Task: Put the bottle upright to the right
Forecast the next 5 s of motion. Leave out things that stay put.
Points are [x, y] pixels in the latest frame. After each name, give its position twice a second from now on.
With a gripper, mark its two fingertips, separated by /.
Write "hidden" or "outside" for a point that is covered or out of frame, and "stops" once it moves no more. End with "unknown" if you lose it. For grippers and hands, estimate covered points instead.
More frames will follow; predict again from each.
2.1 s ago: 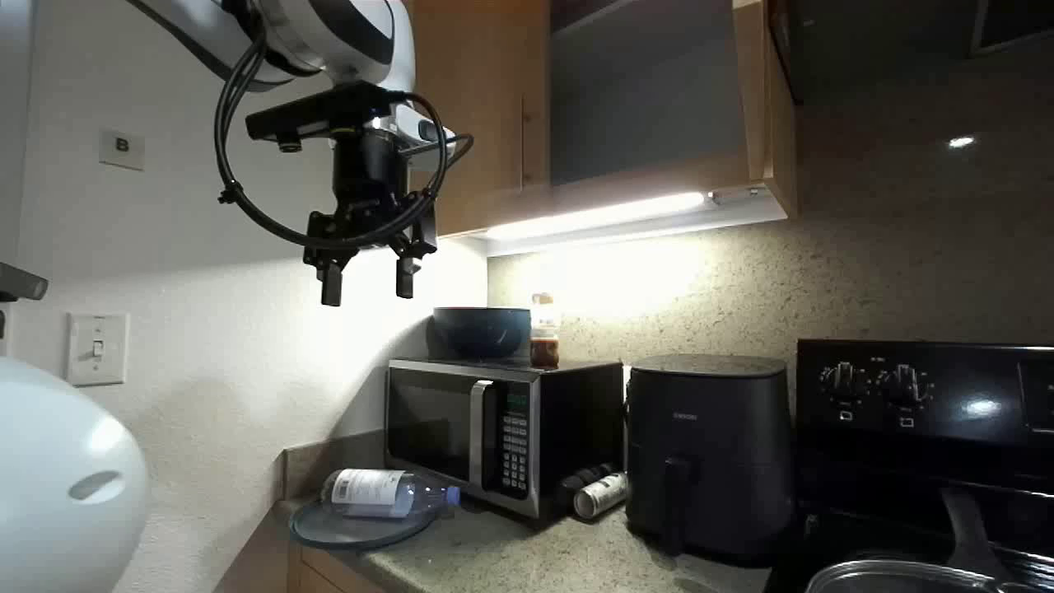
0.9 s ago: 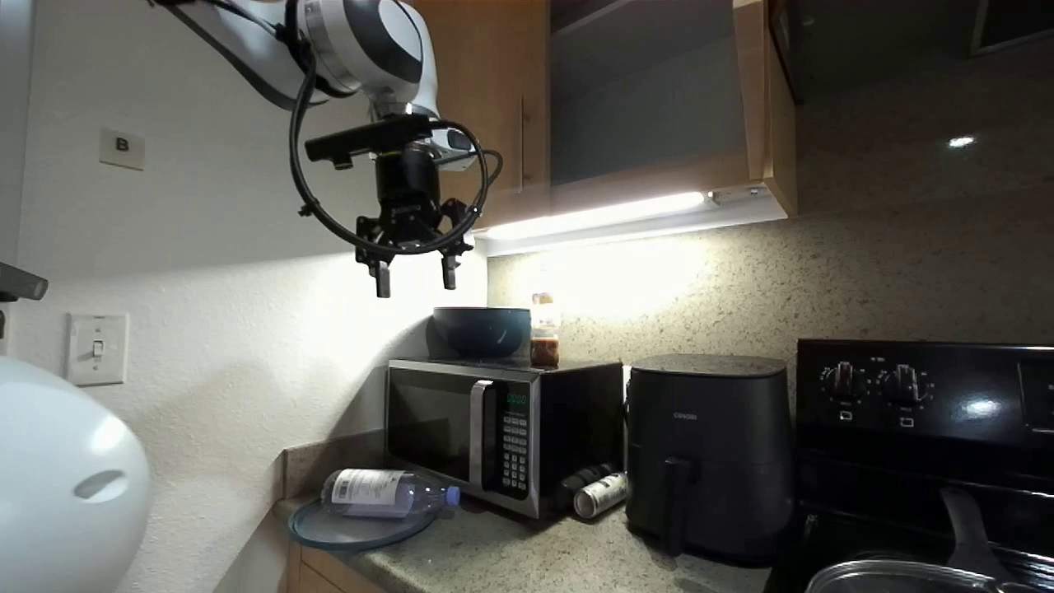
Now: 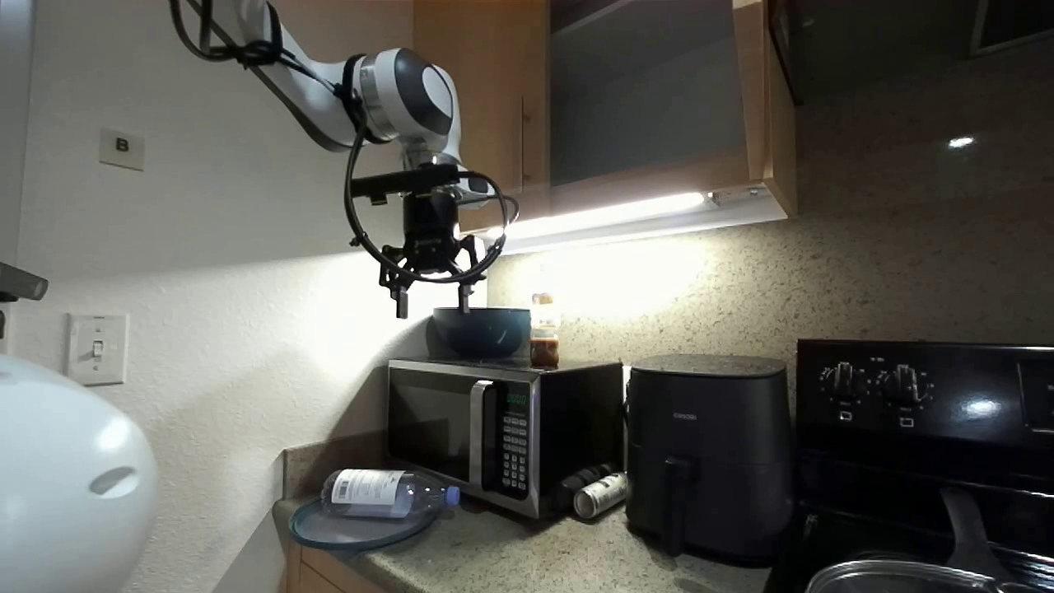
gripper: [463, 313]/[407, 318] [410, 371]/[365, 357] [406, 384]/[364, 368] [364, 397]/[334, 368] [351, 408]/[327, 376] [345, 440]/[335, 410] [350, 461]/[348, 432] [368, 474]/[370, 448] [372, 491]/[384, 468] [394, 489]/[411, 467] [397, 490]/[413, 468]

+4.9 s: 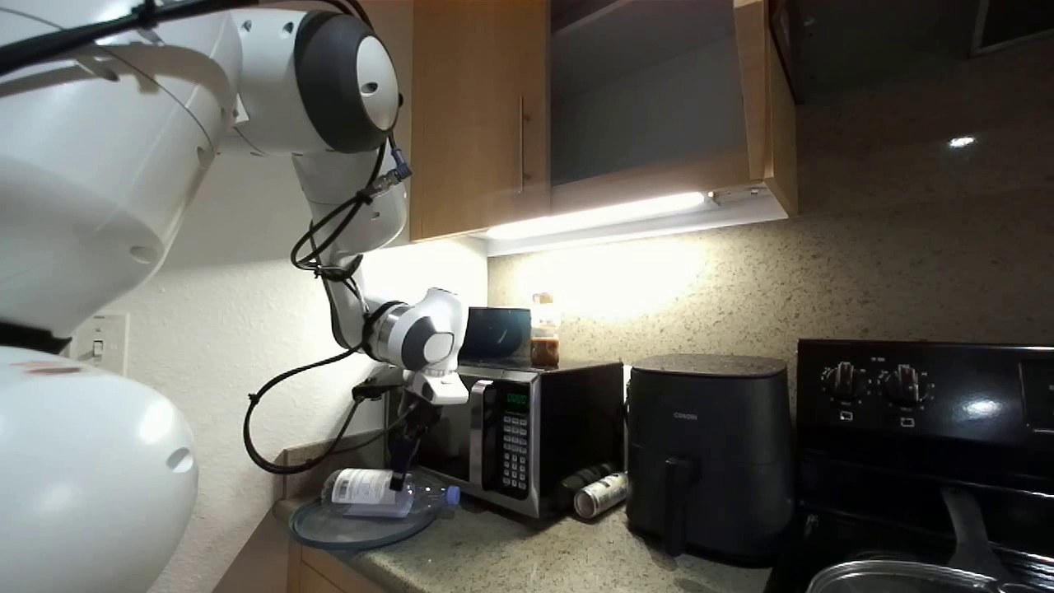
clear plastic water bottle with blue cap: [385, 493] [387, 493] [386, 494] [384, 495] [384, 495] [389, 491] [367, 486] [373, 497] [398, 489] [431, 469] [466, 447]
gripper: [396, 489]/[412, 467] [400, 495]/[416, 473] [402, 498]/[418, 476] [403, 504]/[419, 482] [406, 508]/[420, 489] [414, 502]/[425, 488] [391, 489]/[405, 479] [388, 484]/[414, 477] [411, 478]/[441, 465] [426, 471]/[462, 457] [463, 423]/[505, 406]

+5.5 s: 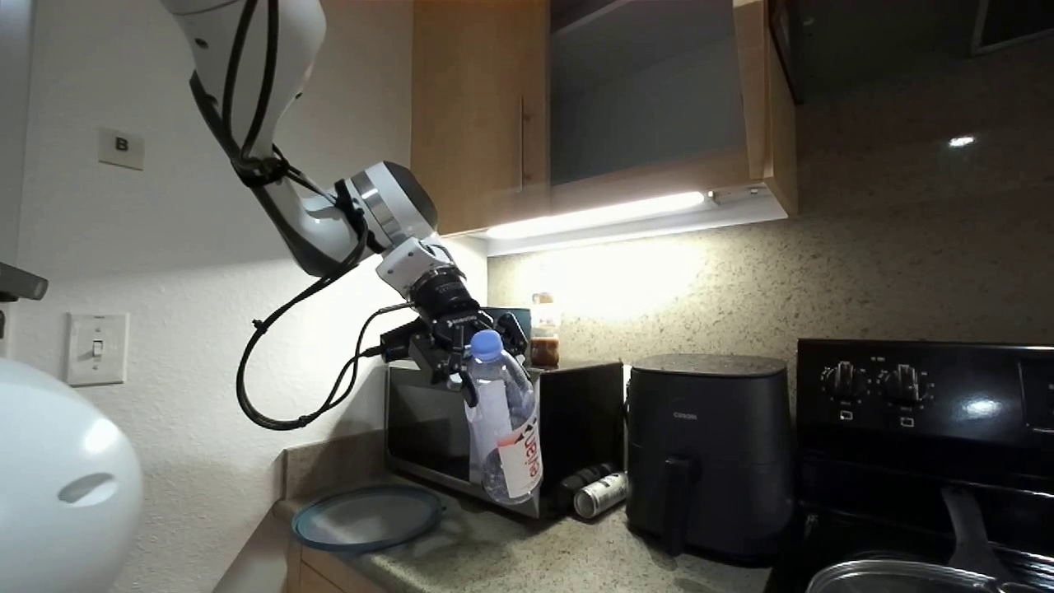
clear plastic water bottle with blue cap: [502, 423] [527, 414] [543, 416] [580, 430] [592, 442] [598, 466] [605, 489] [611, 504] [621, 520] [621, 531] [620, 536]
gripper: [480, 400]/[525, 383] [500, 361]/[550, 352] [513, 370]/[563, 362] [546, 375]/[593, 368] [563, 395]/[604, 387] [576, 422]/[613, 412] [586, 446]/[620, 443] [596, 444]/[629, 447] [605, 462]/[639, 463] [609, 477]/[640, 475] [601, 477]/[642, 475]

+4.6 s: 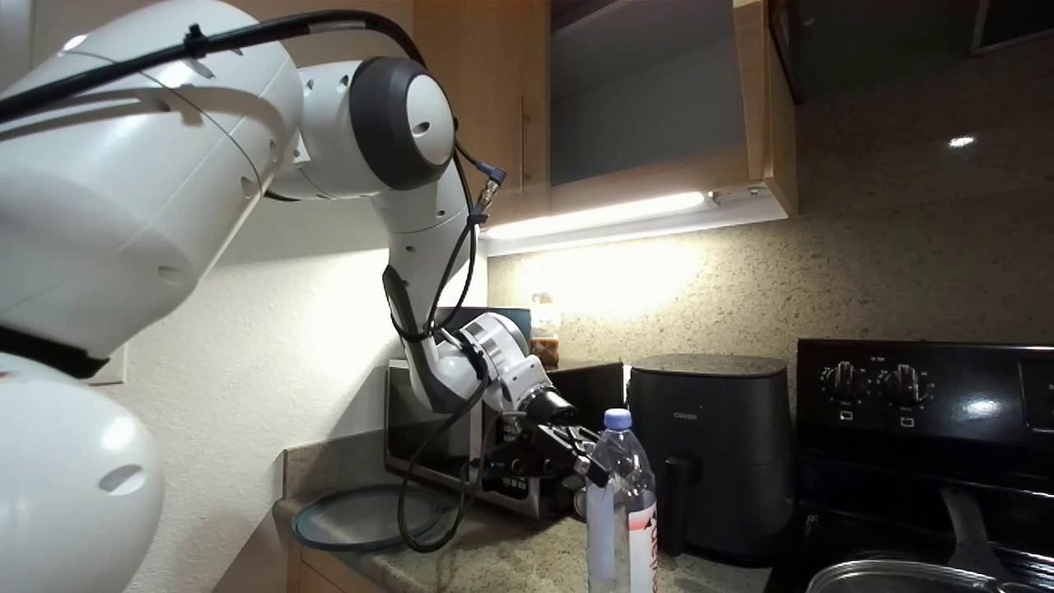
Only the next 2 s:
gripper: [610, 478]/[641, 477] [599, 476]/[642, 474] [592, 453]/[639, 451] [560, 380]/[611, 377] [515, 305]/[577, 293]

